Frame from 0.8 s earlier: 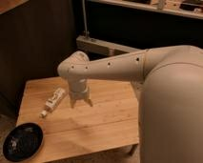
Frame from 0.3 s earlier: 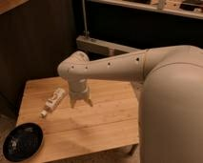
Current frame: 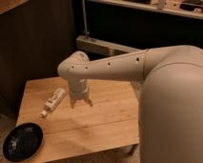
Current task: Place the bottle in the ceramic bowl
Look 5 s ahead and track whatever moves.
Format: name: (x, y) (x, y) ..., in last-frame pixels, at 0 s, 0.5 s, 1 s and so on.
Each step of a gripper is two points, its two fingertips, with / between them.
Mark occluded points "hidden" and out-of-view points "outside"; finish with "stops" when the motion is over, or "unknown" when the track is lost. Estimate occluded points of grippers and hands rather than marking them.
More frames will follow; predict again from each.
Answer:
robot's right gripper: (72, 106)/(92, 104) (72, 106)/(92, 104) (72, 106)/(92, 104) (71, 105)/(91, 103) (76, 89)/(94, 90) (78, 78)/(95, 82) (76, 77)/(93, 81) (60, 77)/(78, 80) (50, 80)/(67, 84) (45, 88)/(61, 90) (46, 95)/(62, 96)

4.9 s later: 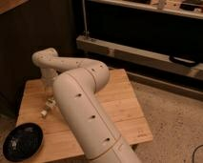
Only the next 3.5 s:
white labeled bottle: (54, 101) (53, 102) (53, 102) (40, 107) (30, 113) (25, 120) (20, 127) (19, 133)
robot's right gripper: (45, 93)/(62, 95) (47, 97)/(63, 99) (50, 100)/(57, 100) (45, 99)/(46, 99) (28, 110)/(29, 109) (14, 125)/(23, 118) (6, 131)/(28, 115) (9, 131)/(31, 115)

